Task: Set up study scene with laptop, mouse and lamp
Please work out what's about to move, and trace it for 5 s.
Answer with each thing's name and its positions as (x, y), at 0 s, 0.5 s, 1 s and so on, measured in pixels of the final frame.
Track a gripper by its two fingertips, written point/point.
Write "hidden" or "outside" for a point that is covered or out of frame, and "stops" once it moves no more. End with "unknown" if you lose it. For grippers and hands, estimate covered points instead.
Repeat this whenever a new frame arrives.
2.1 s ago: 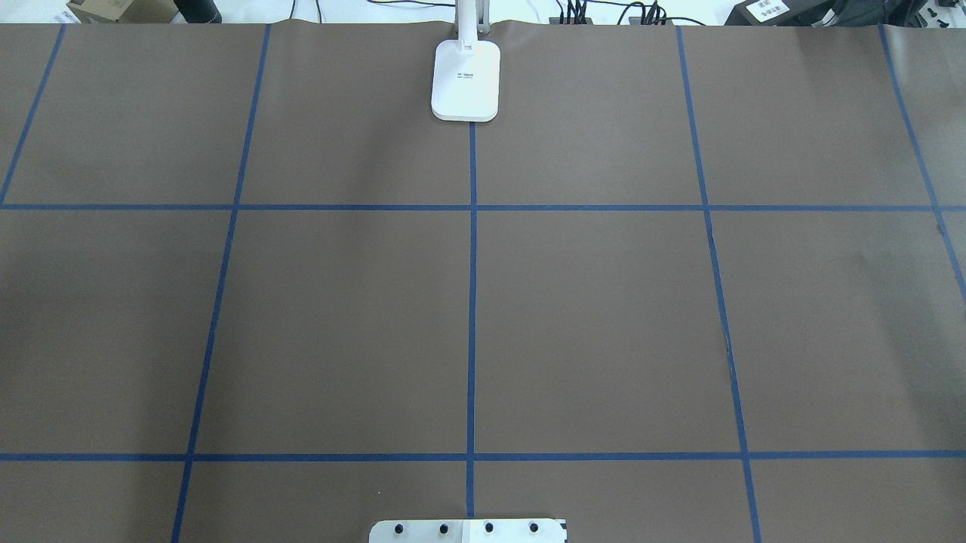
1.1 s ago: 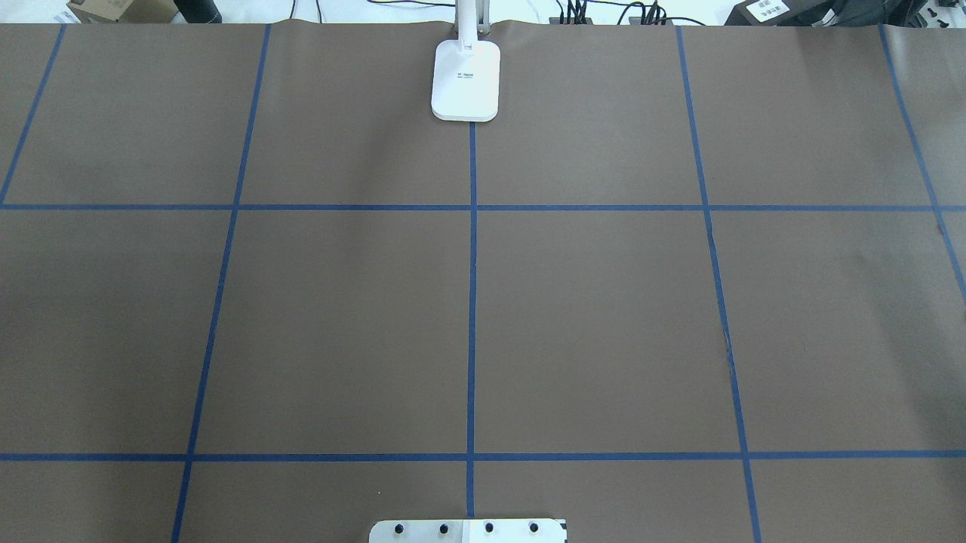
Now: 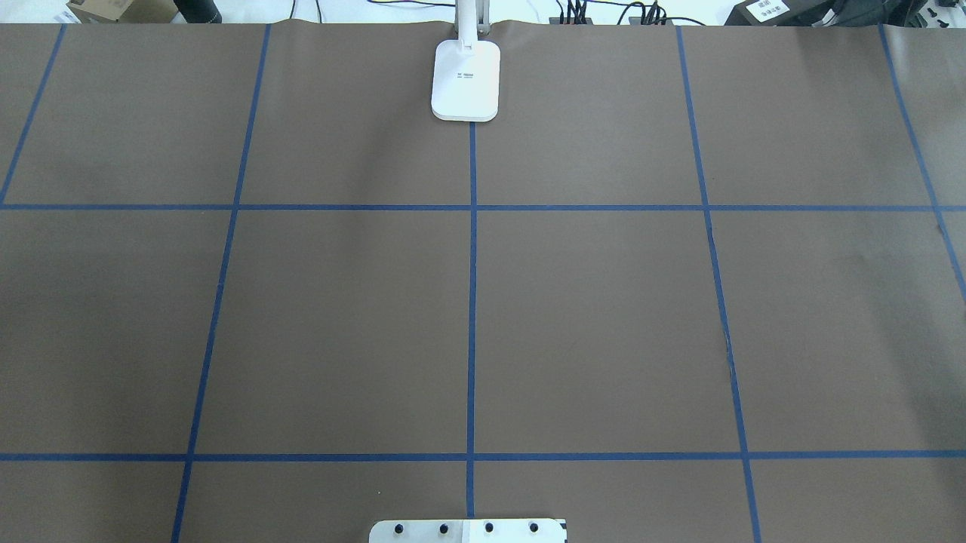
grey open laptop: hidden hidden hidden hidden (9, 299) (84, 258) (186, 286) (256, 303) (294, 311) (318, 300) (335, 284)
robot's left gripper: outside outside outside outside outside outside (135, 178)/(137, 175) (224, 200)/(226, 197) (274, 213)/(276, 210) (305, 197)/(306, 195) (322, 181)/(323, 178)

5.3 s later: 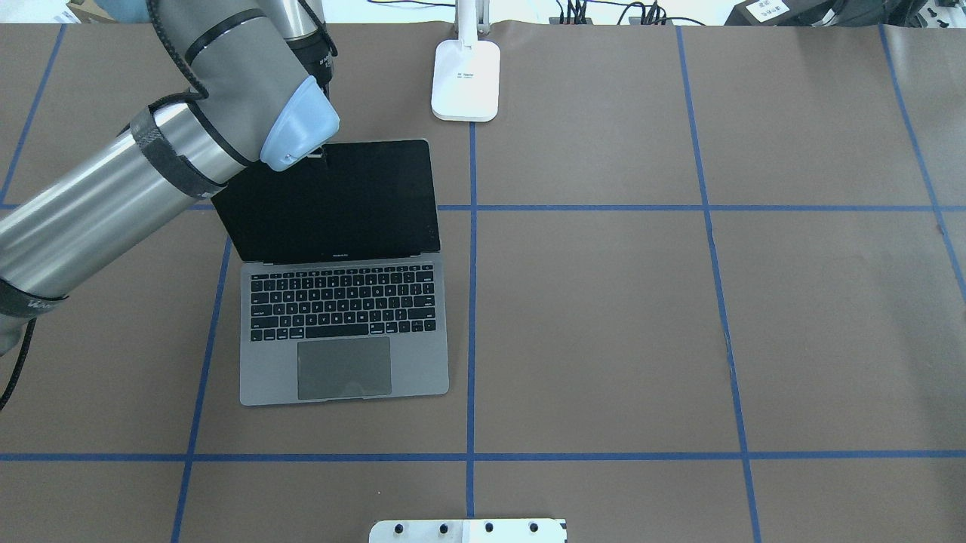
robot's left gripper: (322, 169)/(323, 166) (324, 171)/(325, 169) (329, 173)/(330, 171) (324, 184)/(332, 161) (308, 187)/(324, 142) (255, 171)/(279, 120) (193, 192)/(243, 148) (160, 186)/(228, 159) (109, 170)/(186, 163) (69, 156)/(145, 161) (60, 161)/(136, 166)

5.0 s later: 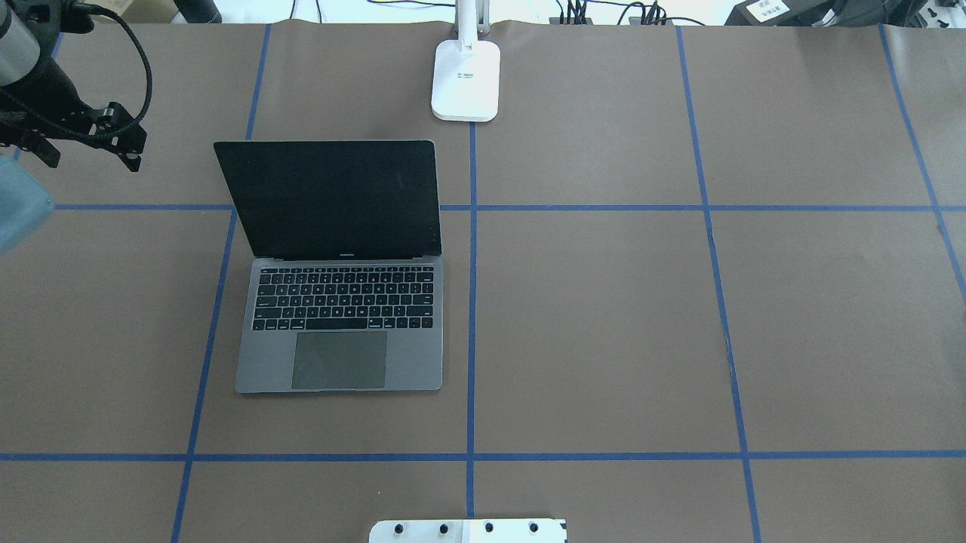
black mouse pad: hidden hidden hidden hidden hidden hidden hidden hidden hidden (953, 433) (839, 376)
robot's right gripper: outside outside outside outside outside outside outside outside outside outside (855, 337)/(855, 337)

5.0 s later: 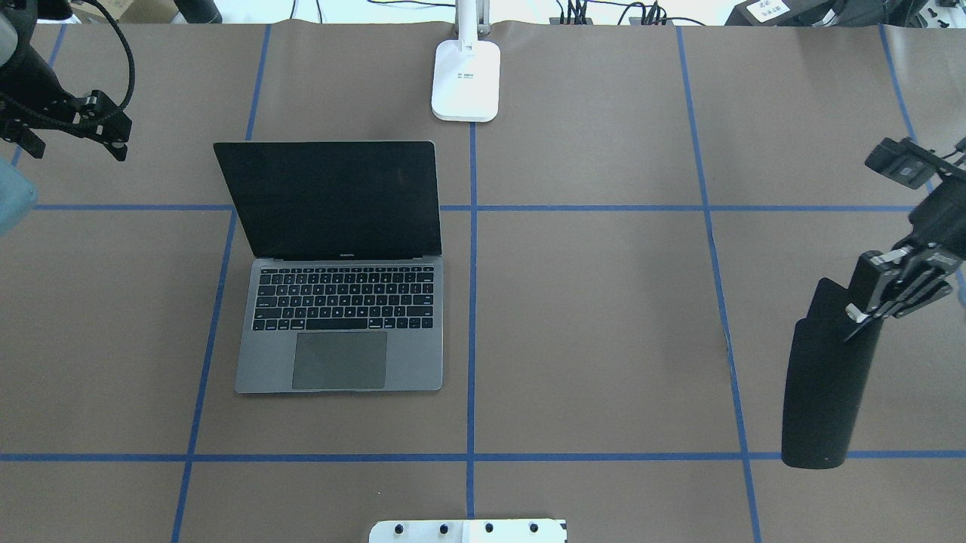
black mouse pad: (829, 371) (725, 382) (665, 362) (616, 337) (584, 326) (552, 314) (545, 312) (540, 311) stops
robot's left gripper: (45, 151)/(121, 155) (40, 158)/(116, 162) (42, 159)/(117, 163) (45, 160)/(118, 164) (40, 168)/(111, 171) (35, 176)/(106, 179) (34, 180)/(104, 182) (35, 180)/(104, 183) stops
robot's right gripper: (842, 337)/(843, 337) (728, 332)/(728, 332) (677, 315)/(677, 315) (618, 292)/(618, 292) (575, 280)/(575, 280) (538, 268)/(538, 268) (519, 266)/(519, 266) (511, 267)/(511, 267) (506, 274)/(507, 274) stops

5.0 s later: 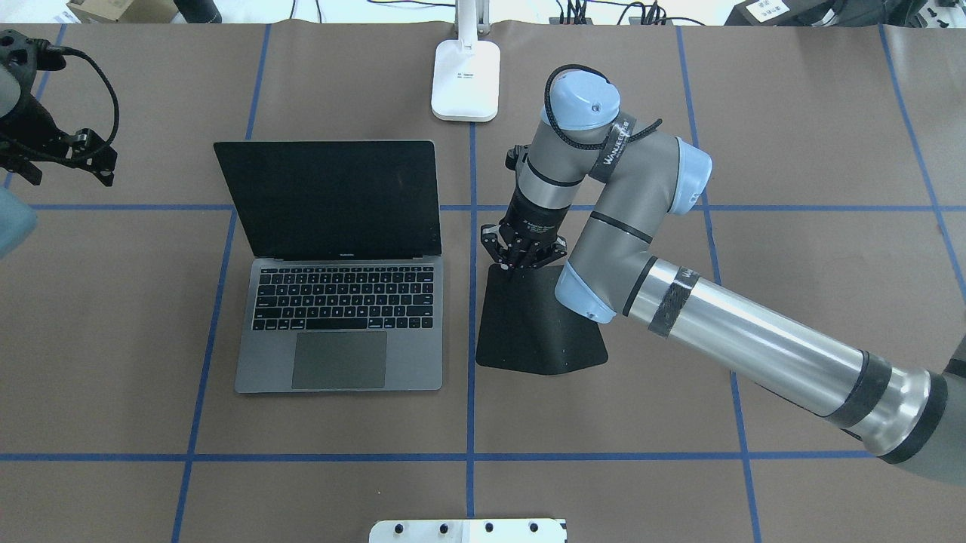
robot's left gripper: (42, 178)/(108, 180) (39, 175)/(106, 177) (38, 175)/(104, 177) (13, 191)/(80, 195) outside outside outside outside outside outside outside
robot's right gripper: (508, 277)/(511, 278) (492, 265)/(530, 271) (491, 205)/(545, 217) (522, 165)/(575, 179) (632, 146)/(685, 163) (713, 168)/(771, 175) (771, 208)/(832, 207) (768, 222)/(828, 221) (750, 233)/(811, 232) stops

